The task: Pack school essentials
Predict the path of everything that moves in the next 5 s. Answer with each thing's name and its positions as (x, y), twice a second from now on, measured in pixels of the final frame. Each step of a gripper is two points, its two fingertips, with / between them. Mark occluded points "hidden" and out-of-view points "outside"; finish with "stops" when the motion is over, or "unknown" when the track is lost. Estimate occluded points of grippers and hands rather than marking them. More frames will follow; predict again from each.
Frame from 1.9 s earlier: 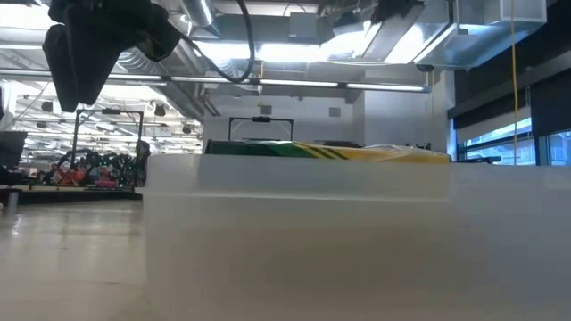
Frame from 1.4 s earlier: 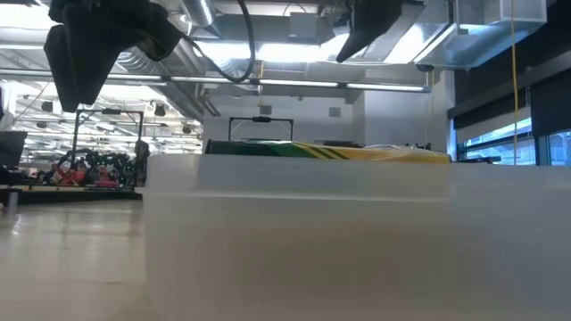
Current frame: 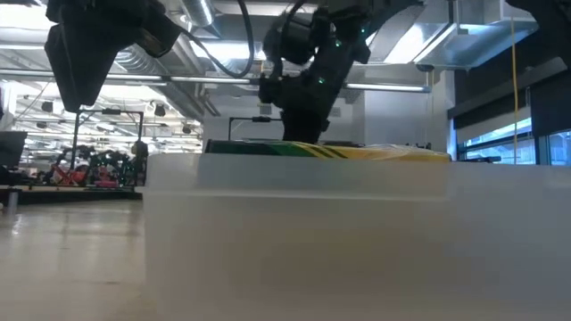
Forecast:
black pencil with pink eraser cap: hidden hidden hidden hidden hidden (355, 136) (402, 94) (426, 71) (415, 79) (416, 112) (420, 131)
robot's left gripper: (71, 112)/(86, 106) (73, 113)/(87, 106) (73, 113)/(87, 106) (73, 113)/(87, 106) (74, 113)/(88, 106) (88, 114)/(98, 110) (99, 113)/(96, 101) (100, 105)/(79, 78) (82, 82)/(9, 20) (81, 80)/(4, 15) (81, 80)/(5, 15)
robot's right gripper: (279, 170)/(282, 172) (269, 204)/(274, 201) (271, 218)/(275, 215) (272, 217)/(273, 216) (279, 201)/(279, 200) (283, 154)/(284, 155) (288, 88)/(290, 93) outside (261, 29)/(265, 44) (256, 69)/(260, 82) (281, 125)/(283, 133)

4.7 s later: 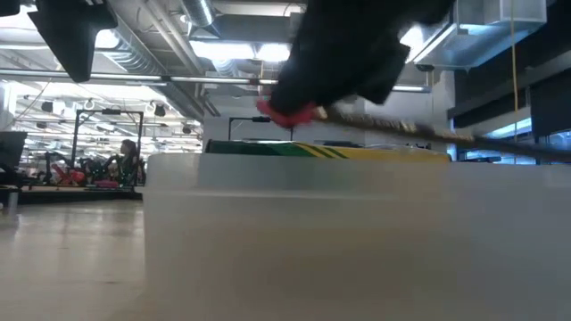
black pencil with pink eraser cap: (419, 132) (421, 131) (421, 154) (407, 248) (393, 292) stops
robot's left gripper: (81, 80)/(4, 15) (81, 80)/(5, 15) (81, 80)/(5, 15) (81, 80)/(5, 15) (94, 80)/(39, 22) (135, 76)/(129, 39) (129, 69)/(136, 44) (135, 78)/(150, 61) (138, 84)/(153, 69) (146, 81)/(154, 65) (146, 81)/(154, 65)
robot's right gripper: (277, 116)/(279, 126) (284, 113)/(284, 124) (288, 115)/(288, 128) (339, 55)/(313, 104) (345, 4)/(336, 23) (347, 24)/(346, 31) (368, 29)/(368, 33) (338, 40)/(338, 48) (337, 53)/(336, 60) (334, 53)/(334, 59) (331, 64)/(331, 69)

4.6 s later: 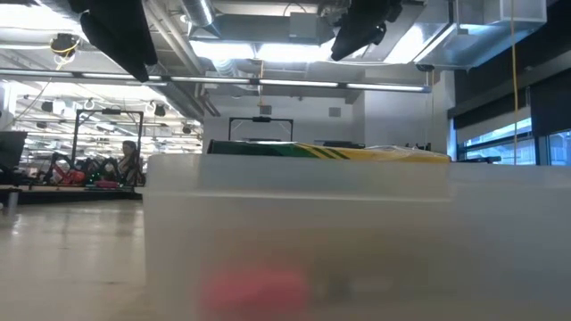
robot's right gripper: (333, 53)/(334, 59) (330, 63)/(330, 69) (319, 55)/(319, 63) (308, 61)/(313, 71) (305, 144)/(309, 144) (299, 177)/(302, 173) (302, 197)/(305, 191) (302, 209)/(303, 203) (304, 212)/(305, 209) (306, 215)/(306, 213) (306, 214)/(306, 213)

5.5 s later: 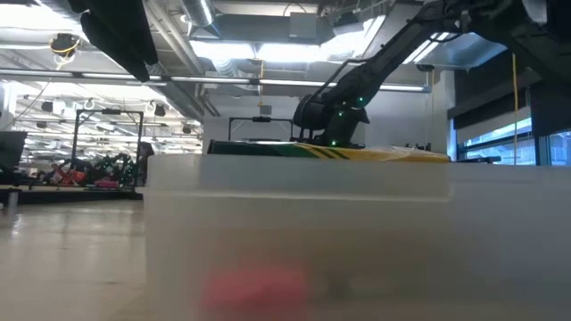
blue eraser: hidden hidden (319, 86) (360, 93) (412, 100) (466, 153) hidden hidden hidden hidden hidden
robot's left gripper: (147, 81)/(155, 65) (147, 81)/(155, 65) (147, 81)/(156, 64) (178, 49)/(167, 7) (171, 6)/outside (171, 3)/outside (174, 1)/outside (174, 1)/outside (173, 1)/outside (131, 49)/outside (55, 76)/(94, 34)
robot's right gripper: (306, 204)/(307, 203) (305, 164)/(306, 164) (318, 96)/(316, 100) (377, 49)/(371, 57) (427, 78)/(417, 87) (487, 153)/(471, 160) (523, 197)/(503, 202) (528, 194)/(497, 202) (517, 146)/(470, 167) (424, 22)/(403, 52) (406, 40)/(402, 57)

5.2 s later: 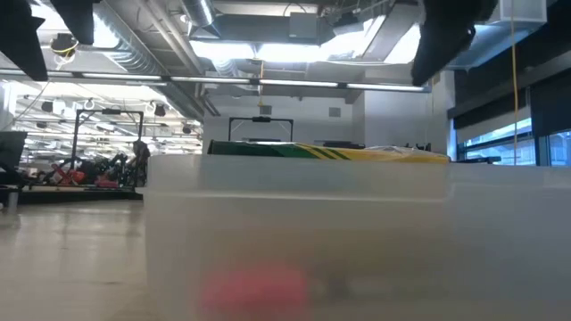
robot's left gripper: (42, 80)/(87, 46) (101, 96)/(136, 78) (237, 74)/(244, 55) (262, 69)/(263, 60) stops
robot's right gripper: (414, 79)/(415, 87) (452, 120)/(458, 118) (457, 126)/(463, 122) (453, 129)/(460, 125) (437, 131)/(449, 128) (462, 153)/(474, 146) (457, 191)/(471, 185) (449, 204)/(465, 200) (440, 211)/(456, 208) (429, 211)/(445, 209) (425, 197)/(440, 197)

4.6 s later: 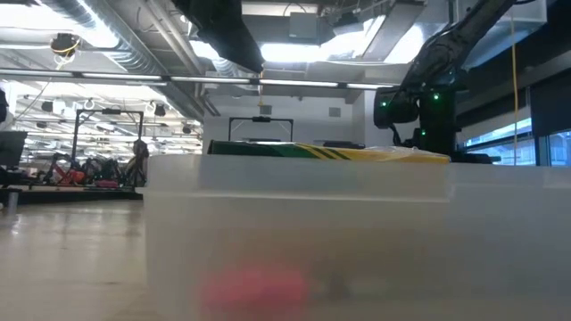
robot's right gripper: (429, 211)/(445, 209) (422, 192)/(439, 192) (416, 191)/(446, 190) (420, 199)/(451, 198) (421, 212)/(452, 211) (420, 213)/(448, 210) (421, 213)/(450, 209) (419, 214)/(449, 210) (419, 214)/(446, 209) stops

